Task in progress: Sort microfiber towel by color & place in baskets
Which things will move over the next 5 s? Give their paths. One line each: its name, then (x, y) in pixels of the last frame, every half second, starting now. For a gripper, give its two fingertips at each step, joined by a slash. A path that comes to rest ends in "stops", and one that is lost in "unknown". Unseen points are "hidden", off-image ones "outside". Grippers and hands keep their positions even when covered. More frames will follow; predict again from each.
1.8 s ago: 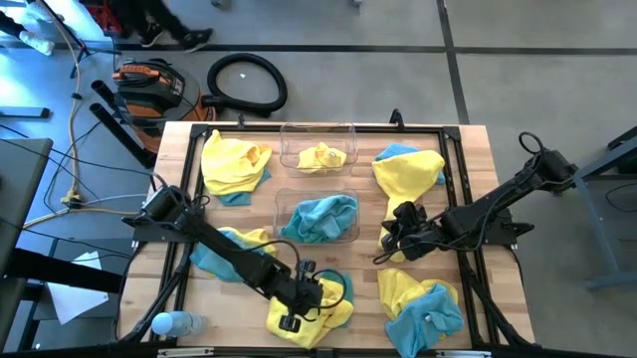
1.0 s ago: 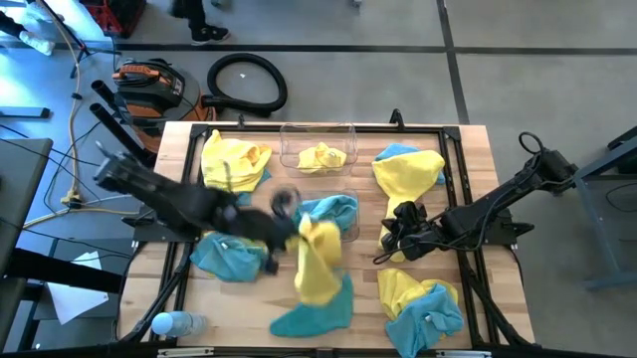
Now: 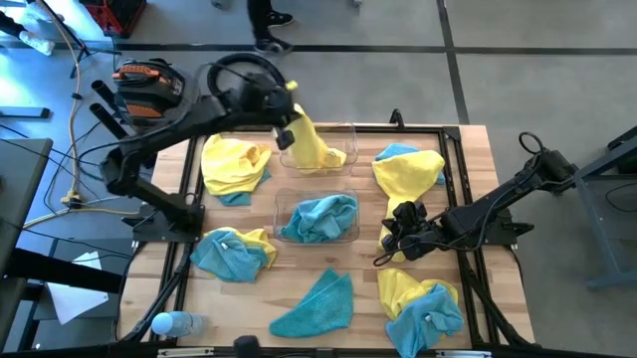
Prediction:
yellow microfiber towel: (305, 133) (306, 143) (307, 152) stops
robot's left gripper: (299, 115)/(299, 115) (308, 141)/(308, 141) (305, 150)/(306, 151) (305, 142)/(308, 149) (298, 149)/(301, 157) (285, 199)/(285, 209) (281, 210)/(281, 220) stops
robot's right gripper: (382, 222)/(383, 222) (382, 222)/(383, 222) (382, 222)/(383, 222) (383, 222)/(383, 222) (383, 222)/(383, 222) (382, 222)/(382, 222) (379, 224)/(379, 224) (384, 228)/(384, 228) (404, 233)/(405, 232) (402, 233)/(412, 225) (403, 239)/(406, 236)

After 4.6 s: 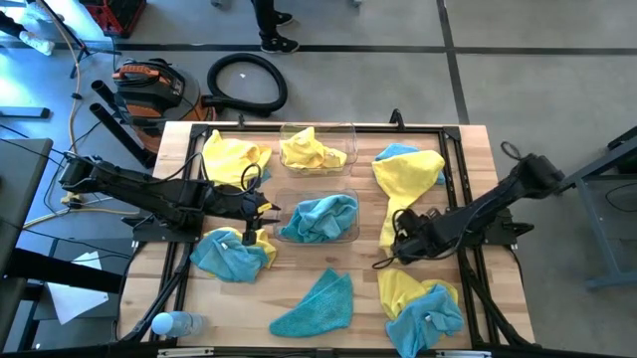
yellow microfiber towel: (397, 227) (398, 232) (372, 199) (346, 165) (320, 132) (326, 148) (326, 149) (329, 147) stops
robot's left gripper: (280, 211)/(280, 221) (281, 211)/(280, 221) (281, 207)/(281, 217) (282, 204)/(281, 214) (280, 199)/(280, 209) (280, 199)/(280, 209) (279, 199)/(279, 209) (279, 199)/(279, 209) (279, 200)/(279, 209) (271, 190)/(272, 199) (253, 210)/(255, 219)
robot's right gripper: (402, 235)/(412, 226) (403, 238)/(404, 237) (395, 205)/(395, 205) (361, 151)/(361, 151) (325, 133)/(325, 133) (330, 155)/(330, 155) (330, 158)/(332, 154) (331, 146)/(336, 139) (363, 164)/(365, 163) (384, 204)/(384, 204) (386, 217)/(386, 217)

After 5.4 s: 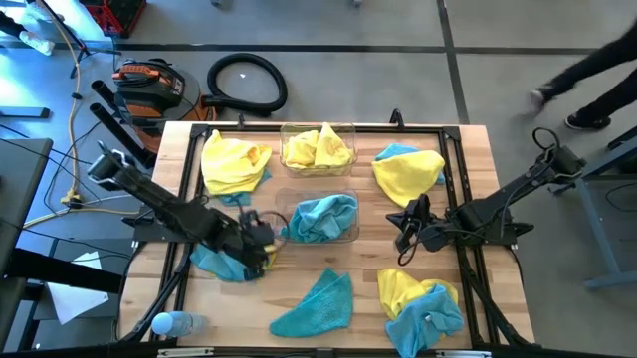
teal microfiber towel: (318, 307) (318, 307) (318, 307) (320, 310) (318, 268) (317, 226) (315, 212) (312, 215) stops
robot's left gripper: (270, 243)/(271, 253) (311, 274)/(311, 284) (327, 296)/(327, 306) (330, 301)/(330, 302) (314, 257)/(314, 258) (304, 187)/(304, 187) (304, 203)/(304, 203) (297, 209)/(297, 209) (296, 211)/(297, 218) (302, 202)/(303, 211) (302, 221)/(302, 229)

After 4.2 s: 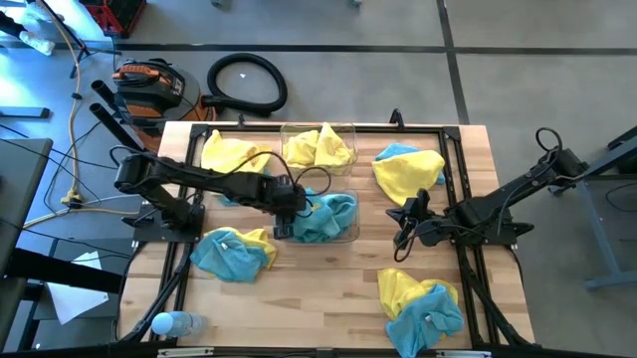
blue microfiber towel: (228, 257) (228, 257) (228, 257) (228, 257) (228, 257) (228, 257) (228, 258) (247, 244) (278, 220) (304, 210) (317, 206)
robot's left gripper: (294, 207)/(295, 215) (304, 211)/(304, 219) (302, 220)/(303, 228) (301, 206)/(302, 215) (278, 212)/(279, 221) (239, 236)/(242, 244) (227, 240)/(230, 246) (232, 238)/(232, 239) (264, 206)/(264, 206) (297, 189)/(297, 189) (318, 178)/(318, 178)

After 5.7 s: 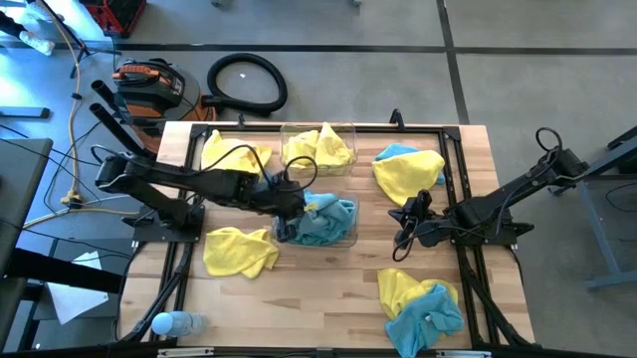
robot's left gripper: (305, 209)/(305, 209) (309, 220)/(309, 221) (308, 212)/(309, 219) (311, 197)/(313, 205) (322, 216)/(323, 223) (321, 212)/(322, 219) (301, 202)/(302, 211) (271, 197)/(272, 205) (255, 193)/(256, 201) stops
robot's right gripper: (388, 213)/(388, 213) (389, 212)/(389, 212) (389, 212)/(389, 212) (389, 212)/(389, 212) (389, 212)/(389, 212) (389, 212)/(389, 212) (389, 212)/(389, 212) (387, 211)/(387, 211) (392, 169)/(398, 165) (412, 158)/(424, 155) (411, 175)/(419, 173)

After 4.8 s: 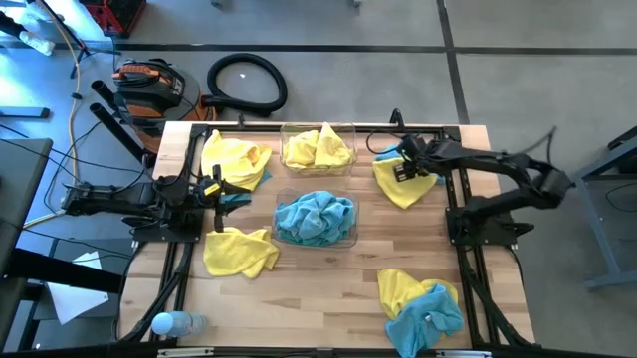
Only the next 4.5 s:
yellow microfiber towel: (407, 176) (408, 172) (409, 167) (408, 169) (406, 172) (403, 168) (398, 160) (387, 148) (358, 131) (334, 125)
robot's right gripper: (410, 170)/(421, 166) (415, 173)/(416, 172) (419, 155)/(420, 155) (415, 159)/(415, 159) (412, 162)/(415, 162) (410, 162)/(414, 161) (411, 161)/(413, 160) (392, 138)/(392, 138) (377, 120)/(377, 120) (335, 110)/(335, 110)

